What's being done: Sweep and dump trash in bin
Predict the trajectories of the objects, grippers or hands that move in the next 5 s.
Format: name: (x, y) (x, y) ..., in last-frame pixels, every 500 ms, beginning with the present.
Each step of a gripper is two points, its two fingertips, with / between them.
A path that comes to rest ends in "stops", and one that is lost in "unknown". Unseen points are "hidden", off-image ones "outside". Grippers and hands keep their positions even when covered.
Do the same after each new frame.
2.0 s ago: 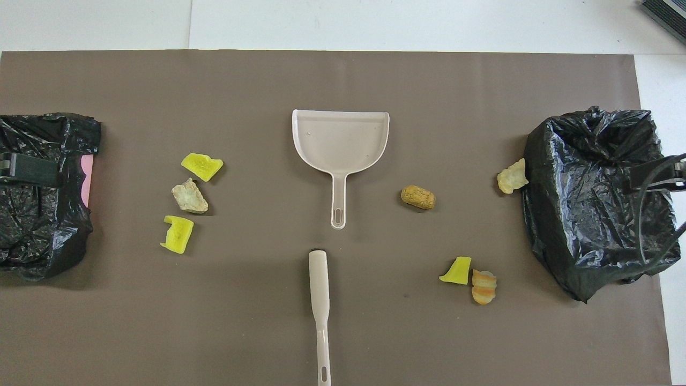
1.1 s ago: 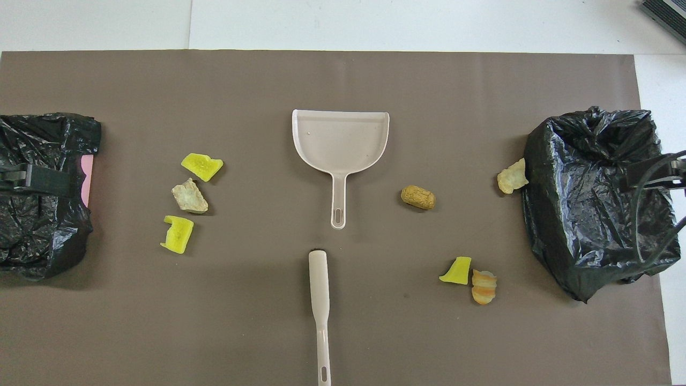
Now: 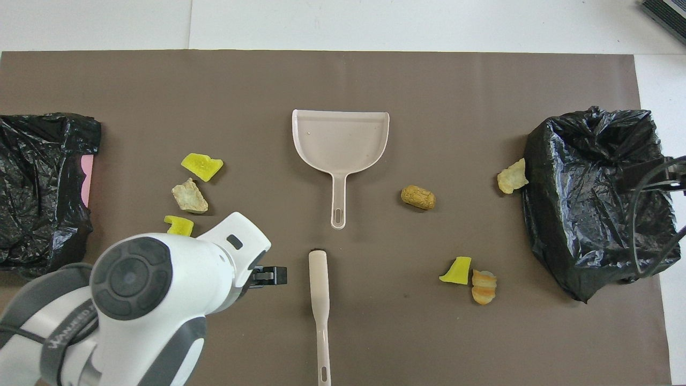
beige dustpan: (340, 153) (340, 153) (340, 153) (340, 153) (340, 153) (340, 153) (340, 153) (340, 153) (344, 149) (342, 148) (349, 174)
beige hand brush: (320, 316) (320, 316) (320, 316) (317, 316) (304, 310) (229, 284) (162, 252) (123, 243) (145, 249) (167, 226) (154, 193)
notched yellow sponge scrap: (177, 234) (177, 234) (177, 234) (177, 234) (177, 234) (177, 234) (177, 234) (177, 234) (180, 232) (189, 226) (180, 228)
robot's left gripper: (269, 272)/(220, 275) (330, 330)/(286, 330) (338, 343)/(297, 343) (323, 341)/(311, 341) (292, 327)/(280, 327) (226, 311)/(214, 311) (162, 273)/(150, 276) (131, 264)/(119, 270) (165, 266)/(154, 272) (181, 239)/(170, 242) (162, 217)/(150, 219)
robot's right gripper: (684, 187)/(621, 187) (607, 180)/(550, 187) (521, 169)/(470, 172) (441, 166)/(397, 167) (375, 184)/(335, 181) (357, 190)/(320, 188) (347, 198)/(321, 198) (346, 200)/(333, 200) (361, 192)/(347, 193) (389, 194)/(379, 203) (403, 191)/(398, 204)

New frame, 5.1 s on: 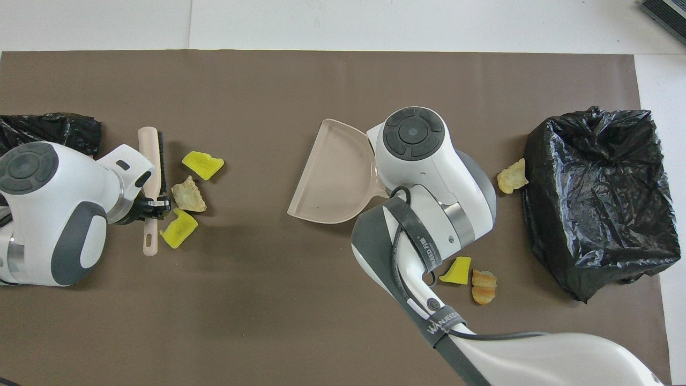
beige dustpan: (349, 178) (357, 202) (357, 208) (350, 210) (345, 211) stops
beige hand brush: (152, 189) (150, 192) (174, 193) (244, 209) (290, 219) (224, 220) (156, 240) (177, 264) (236, 263) (291, 256) (298, 241)
yellow sponge scrap: (203, 164) (203, 164) (210, 163) (275, 172) (329, 181) stops
pale crusted bread chunk: (189, 195) (190, 194) (202, 196) (263, 212) (309, 227) (305, 231) (303, 233) (303, 233) (308, 234) (324, 237) (339, 237)
notched yellow sponge scrap: (179, 228) (179, 228) (179, 228) (180, 228) (180, 227) hidden (182, 227) (200, 225) (256, 222) (311, 219) (330, 214)
robot's left gripper: (155, 213)/(143, 214) (150, 217)/(138, 218) (200, 216)/(189, 217) (267, 234)/(257, 233) (310, 246)/(300, 247) (211, 231)/(200, 236) (144, 271)/(132, 276) (186, 285)/(174, 289) (264, 291)/(253, 293) (309, 273)/(299, 275) (312, 268)/(301, 270)
robot's right gripper: (406, 192)/(401, 204) (415, 205)/(413, 218) (407, 208)/(406, 221) (402, 210)/(401, 223) stops

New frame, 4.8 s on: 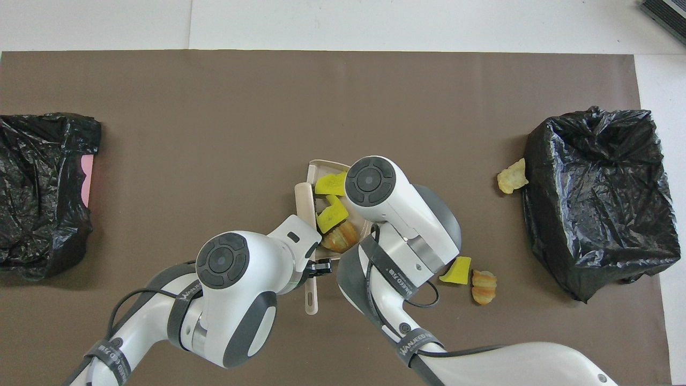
beige dustpan: (343, 212) (344, 212) (355, 205) (395, 192) (471, 180) (558, 175) (627, 179) (653, 184) (662, 194) (666, 200) (668, 199)
beige hand brush: (308, 247) (277, 231) (254, 237) (278, 275) (333, 301) (334, 303) stops
yellow sponge scrap: (332, 184) (333, 183) (341, 173) (378, 160) (449, 148) (532, 140) (602, 144) (631, 151) (603, 166) (587, 170) (589, 166)
pale crusted bread chunk: (340, 237) (339, 236) (347, 227) (386, 218) (465, 210) (550, 207) (624, 208) (653, 210) (617, 235) (593, 248) (591, 248)
notched yellow sponge scrap: (331, 214) (329, 214) (338, 204) (375, 193) (451, 184) (536, 181) (609, 183) (636, 188) (612, 200) (598, 205) (599, 205)
robot's left gripper: (317, 269)/(306, 270) (284, 250)/(273, 252) (266, 283)/(253, 284) (323, 315)/(312, 317) (344, 326)/(333, 328) (343, 326)/(332, 328) (349, 315)/(316, 321) (304, 254)/(264, 267) (228, 230)/(186, 240) (158, 225)/(115, 231) (99, 203)/(48, 208)
robot's right gripper: (402, 213)/(401, 226) (402, 212)/(401, 225) (434, 198)/(432, 212) (485, 186)/(484, 201) (543, 168)/(545, 183) (639, 165)/(640, 182) outside outside outside outside outside

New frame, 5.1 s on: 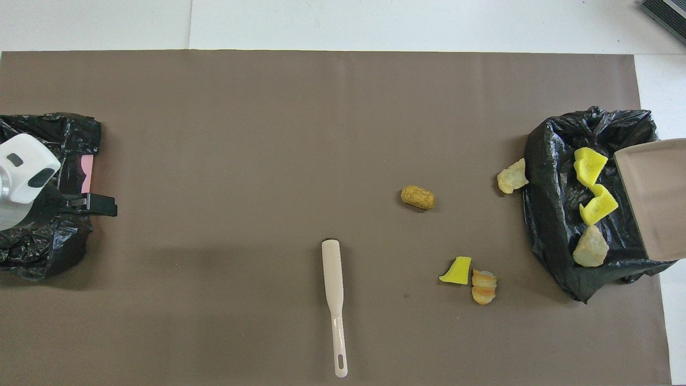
beige dustpan: (669, 198) (653, 199) (619, 185) (571, 161) (525, 141) (467, 147) (411, 153) (370, 144) (353, 136) (337, 140) (333, 140)
robot's left gripper: (87, 197)/(33, 201) (48, 187)/outside (51, 188)/outside (31, 197)/outside (26, 213)/outside stops
robot's right gripper: outside outside outside (647, 187)/(641, 202) (585, 198)/(573, 208) (512, 213)/(498, 220) (429, 220)/(414, 223) (376, 193)/(361, 193) (346, 180)/(333, 180) (345, 180)/(317, 180) (349, 204)/(307, 205)

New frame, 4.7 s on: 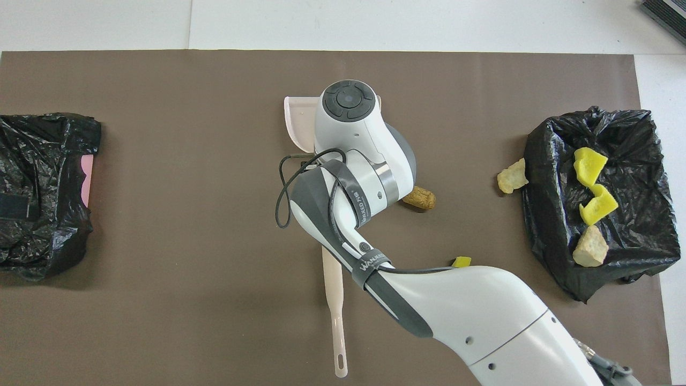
beige dustpan: (333, 140) (333, 140) (333, 140) (333, 140) (333, 140) (333, 140) (333, 140) (327, 138) (314, 138) (295, 151) (297, 180)
beige hand brush: (336, 306) hidden hidden (336, 306) (336, 306) (339, 306) (386, 305) hidden hidden (493, 335) (467, 311)
triangular yellow sponge scrap: (457, 271) (457, 271) (457, 271) (457, 271) (457, 271) (457, 271) (457, 271) (457, 271) (457, 271) (454, 270) (444, 263)
orange striped pastry piece: hidden hidden (483, 286) (483, 286) (483, 286) (483, 286) (483, 286) hidden hidden (480, 283) (464, 269)
robot's left gripper: (26, 214)/outside (25, 214)/outside (48, 194)/outside (170, 123)/(116, 130) (263, 131)/(217, 136) (338, 150)/(296, 152) (350, 171)/(311, 172) (334, 182)/(321, 182) (300, 176)/(287, 174) (247, 191)/(237, 182) (241, 204)/(236, 192)
robot's right gripper: (351, 179)/(312, 179) (343, 226)/(300, 227) (347, 284)/(305, 285) (354, 328)/(312, 329) (353, 333)/(324, 334) (345, 334)/(334, 334) (383, 334)/(371, 332) (443, 334)/(430, 330) (483, 363)/(470, 357) (491, 370)/(479, 363) (462, 340)/(450, 334)

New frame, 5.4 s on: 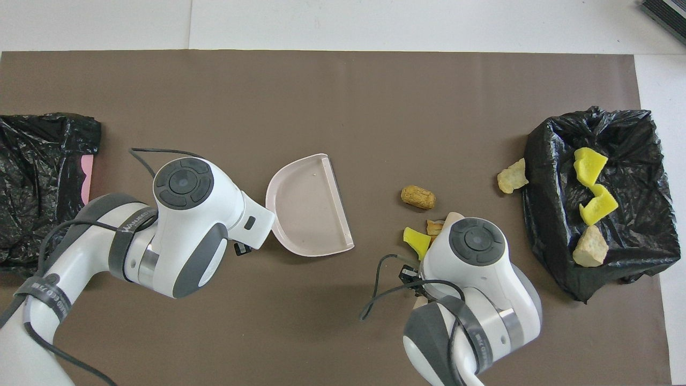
beige hand brush: (435, 269) (372, 248) (337, 254) (403, 254) hidden (540, 235) (503, 233) (482, 218) (505, 191) (496, 185) (464, 190)
triangular yellow sponge scrap: (417, 241) (352, 228) (306, 236) (309, 226) stops
orange striped pastry piece: (436, 234) (365, 211) (309, 209) (308, 199) stops
small brown bread roll: (418, 197) (382, 174) stops
pale yellow bread scrap: (512, 177) (512, 177) (512, 177) (512, 177) hidden (512, 177) (486, 167) (469, 161) (467, 162) (453, 169) (438, 176)
robot's left gripper: (244, 231)/(240, 218) (246, 236)/(242, 223) (246, 235)/(242, 223) (249, 229)/(244, 217) (250, 228)/(244, 217) (250, 228)/(244, 217) (250, 229)/(244, 217) (250, 229)/(244, 217) (250, 231)/(243, 220) (255, 238)/(247, 227) (254, 241)/(247, 230)
robot's right gripper: (428, 298)/(418, 293) (376, 277)/(365, 275) (339, 287)/(327, 285) (396, 287)/(384, 285) (485, 275)/(472, 273) (547, 266)/(534, 264) (531, 259)/(519, 258) (471, 256)/(460, 258) (526, 216)/(513, 219) (519, 211)/(507, 214) (438, 219)/(428, 222)

